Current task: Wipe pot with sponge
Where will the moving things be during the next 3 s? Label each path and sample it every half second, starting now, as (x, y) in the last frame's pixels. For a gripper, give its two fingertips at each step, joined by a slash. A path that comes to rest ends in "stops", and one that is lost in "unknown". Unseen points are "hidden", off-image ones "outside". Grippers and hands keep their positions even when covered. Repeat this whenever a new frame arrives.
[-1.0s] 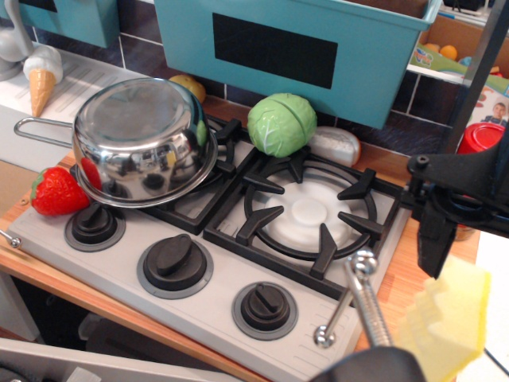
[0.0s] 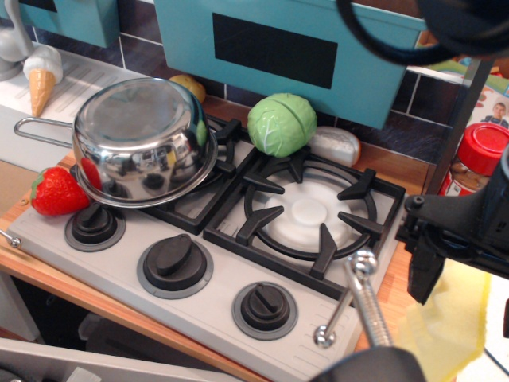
yellow sponge: (442, 322) (429, 318) (376, 262) (257, 151) (153, 68) (145, 82) (57, 63)
black robot gripper: (420, 302)/(507, 335) (409, 305)/(471, 332) (383, 218)/(416, 244) (250, 94)/(276, 116) (141, 14)/(154, 33) (120, 30)/(131, 51) (29, 10)/(37, 31)

